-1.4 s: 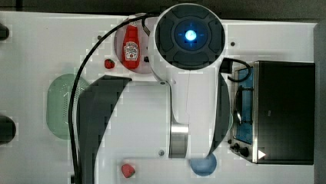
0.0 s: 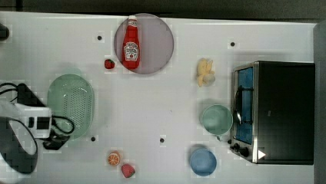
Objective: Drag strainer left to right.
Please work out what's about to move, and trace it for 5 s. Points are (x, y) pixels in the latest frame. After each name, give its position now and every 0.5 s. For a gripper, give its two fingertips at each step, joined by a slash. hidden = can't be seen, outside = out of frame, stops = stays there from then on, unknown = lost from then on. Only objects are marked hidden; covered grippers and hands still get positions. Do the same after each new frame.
green oval strainer: (70, 107) (70, 107) (70, 107) (74, 108) (85, 111) (101, 117) (121, 110) (148, 108) (170, 109) (180, 109) (180, 109)
gripper: (60, 138)/(41, 117) (54, 128)/(47, 104) (73, 116)/(72, 95) (91, 117)/(92, 97) (100, 125)/(100, 105) (117, 124)/(119, 103) (138, 119)/(139, 99) (161, 118)/(162, 98) (181, 118)/(183, 97) (190, 120)/(190, 100) (183, 114)/(177, 93)

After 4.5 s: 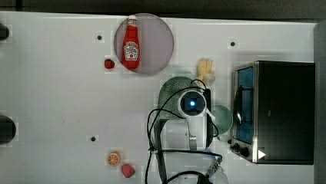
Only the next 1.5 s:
gripper: (190, 120)/(190, 100) (183, 115)/(178, 94) (176, 117)/(167, 90) (180, 137)/(161, 107)

